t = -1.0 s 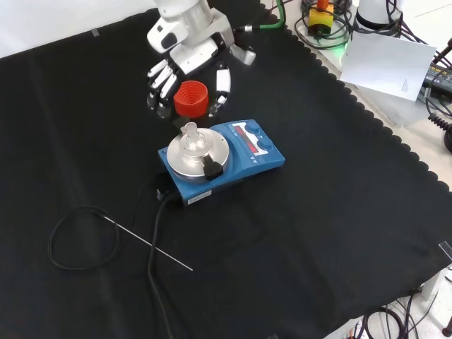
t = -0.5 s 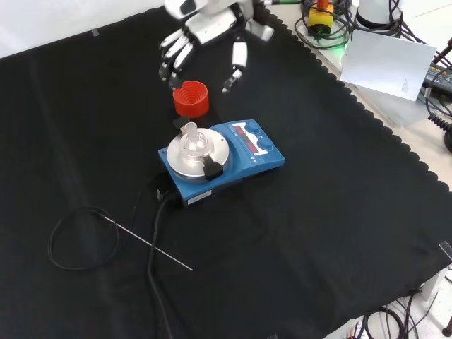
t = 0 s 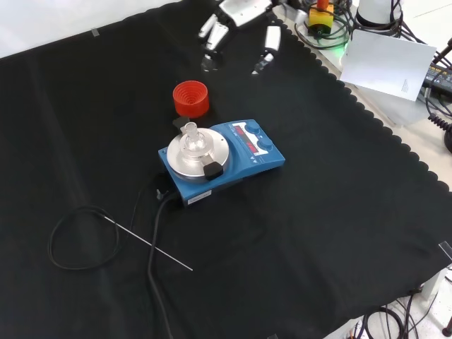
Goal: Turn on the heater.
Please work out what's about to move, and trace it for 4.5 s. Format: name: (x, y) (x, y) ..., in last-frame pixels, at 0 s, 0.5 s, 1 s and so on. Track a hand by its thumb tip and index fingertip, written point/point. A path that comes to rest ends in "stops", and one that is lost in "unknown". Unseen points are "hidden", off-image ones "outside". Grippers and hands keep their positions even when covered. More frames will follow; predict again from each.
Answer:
white five-fingered robot hand: (254, 73)/(206, 69) (274, 81)/(231, 83) (284, 95)/(245, 104) (292, 106)/(255, 120) (297, 114)/(262, 132) (296, 114)/(261, 134) (297, 117)/(262, 137) (297, 118)/(264, 139) (298, 120)/(266, 142) (298, 121)/(268, 143)

